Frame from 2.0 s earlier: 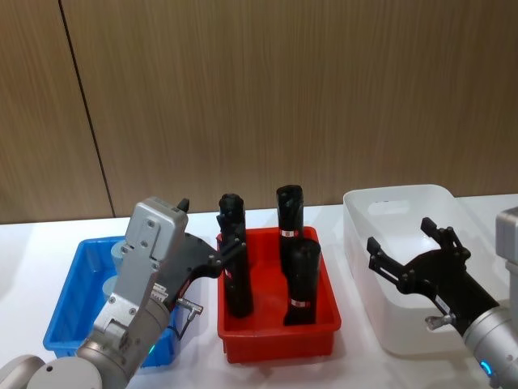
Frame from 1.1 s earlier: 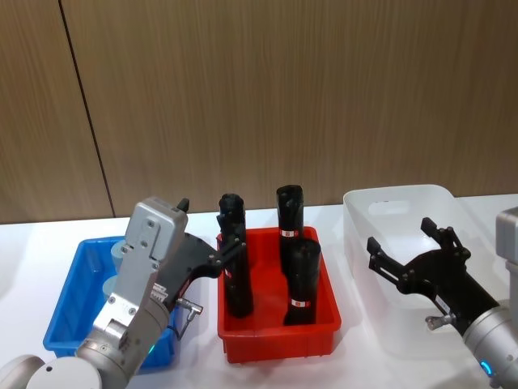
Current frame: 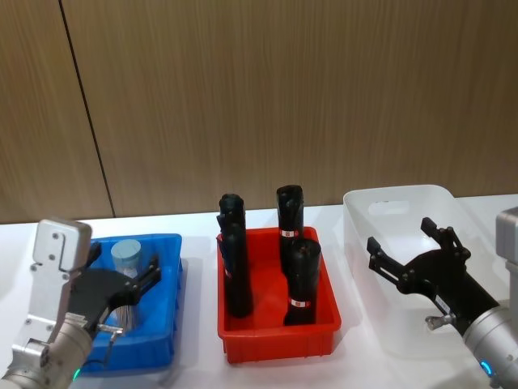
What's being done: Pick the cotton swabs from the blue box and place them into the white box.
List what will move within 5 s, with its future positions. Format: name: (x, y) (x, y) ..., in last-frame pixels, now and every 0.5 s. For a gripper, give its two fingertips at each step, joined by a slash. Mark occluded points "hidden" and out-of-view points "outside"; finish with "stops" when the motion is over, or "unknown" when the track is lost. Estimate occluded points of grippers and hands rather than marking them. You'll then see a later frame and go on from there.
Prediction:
cotton swab jar with blue lid: (121, 303) (121, 303) (121, 303) (121, 303) (121, 303) (121, 303) (121, 303) (121, 303) (122, 288) (124, 273) (125, 258)
robot's left gripper: (99, 252)/(153, 263) (88, 264)/(139, 271) (85, 271)/(134, 276) (75, 283)/(125, 284) (84, 288)/(131, 289) (96, 290)/(141, 292) (95, 294)/(141, 297) (98, 294)/(143, 297) (110, 290)/(139, 293) (106, 276)/(136, 278) (107, 245)/(139, 252)

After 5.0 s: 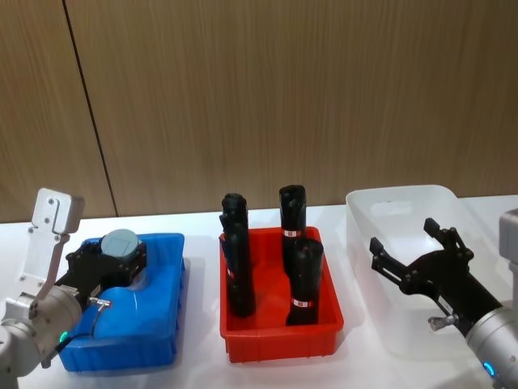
cotton swab jar with blue lid: (125, 258) (140, 241) (160, 245) (184, 247) (207, 248) (220, 248) (233, 249) (237, 250) stops
robot's left gripper: (107, 245)/(139, 252) (127, 225)/(158, 239) (150, 225)/(177, 243) (176, 225)/(197, 247) (209, 225)/(226, 248) (223, 225)/(240, 249) (228, 226)/(244, 250) stops
robot's right gripper: (372, 239)/(424, 220) (372, 239)/(424, 221) (372, 239)/(424, 220) (372, 239)/(424, 220) (372, 239)/(424, 220) (372, 239)/(424, 221) (362, 243)/(413, 221) (331, 260)/(377, 230) (300, 279)/(337, 240) (269, 283)/(300, 241) (251, 286)/(280, 242)

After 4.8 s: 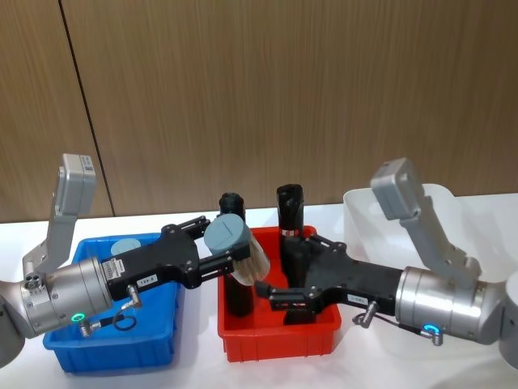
cotton swab jar with blue lid: (237, 250) (240, 249) (238, 249) (237, 254) (238, 271) (240, 277) (255, 271) (316, 242) (376, 211) (415, 198) (410, 216)
robot's right gripper: (256, 284)/(286, 241) (244, 285)/(273, 242) (234, 281)/(264, 238) (226, 282)/(255, 239) (226, 278)/(247, 246) (229, 275)/(247, 247) (247, 268)/(266, 241) (302, 243)/(323, 220) (366, 206)/(390, 187) (405, 194)/(429, 176) (410, 208)/(446, 183)

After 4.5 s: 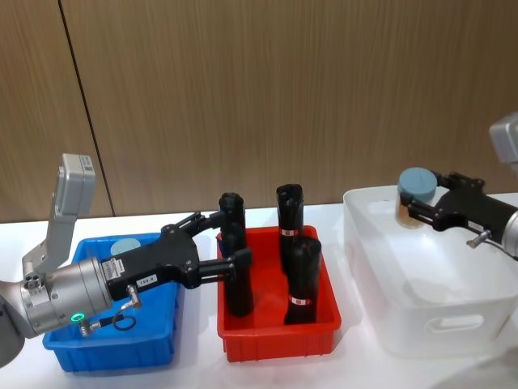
cotton swab jar with blue lid: (415, 198) (410, 216) (405, 234) (401, 248) stops
robot's left gripper: (225, 220)/(249, 256) (225, 220)/(249, 256) (225, 221)/(249, 257) (225, 223)/(256, 257) (222, 223)/(259, 255) (216, 220)/(257, 250) (205, 215)/(252, 243) (192, 209)/(243, 234) (187, 207)/(240, 231) stops
robot's right gripper: (405, 194)/(429, 176) (410, 208)/(446, 183) (409, 211)/(446, 185) (395, 219)/(434, 193) (380, 228)/(423, 204) (372, 236)/(421, 214) (372, 239)/(424, 220) (372, 239)/(424, 220) (372, 239)/(424, 221) (371, 240)/(423, 221) (357, 247)/(406, 223)

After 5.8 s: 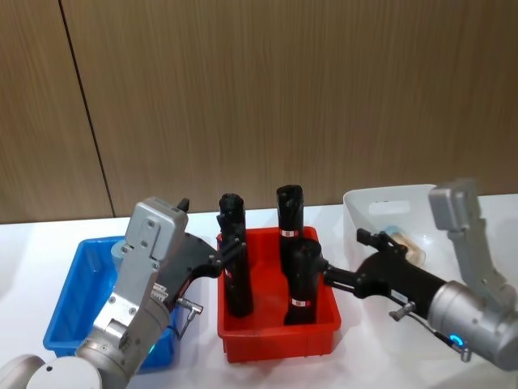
black garbage bag roll: (303, 284) (303, 284) (303, 284) (303, 284) (303, 283) (304, 276) (313, 246) (340, 197) (375, 169) (402, 177) (435, 240)
robot's right gripper: (317, 259)/(357, 232) (299, 265)/(336, 239) (296, 265)/(331, 239) (288, 264)/(323, 239) (285, 260)/(314, 239) (288, 250)/(308, 236) (300, 216)/(321, 202) (332, 162)/(355, 149) (368, 132)/(393, 120) (396, 145)/(421, 135) (398, 168)/(437, 153)

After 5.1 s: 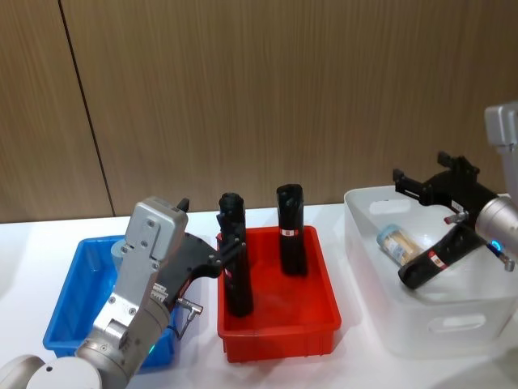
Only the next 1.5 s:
black garbage bag roll: (442, 255) (431, 302) (435, 293) (436, 296)
robot's right gripper: (397, 171)/(439, 155) (396, 176)/(440, 159) (390, 192)/(435, 174) (382, 212)/(429, 193)

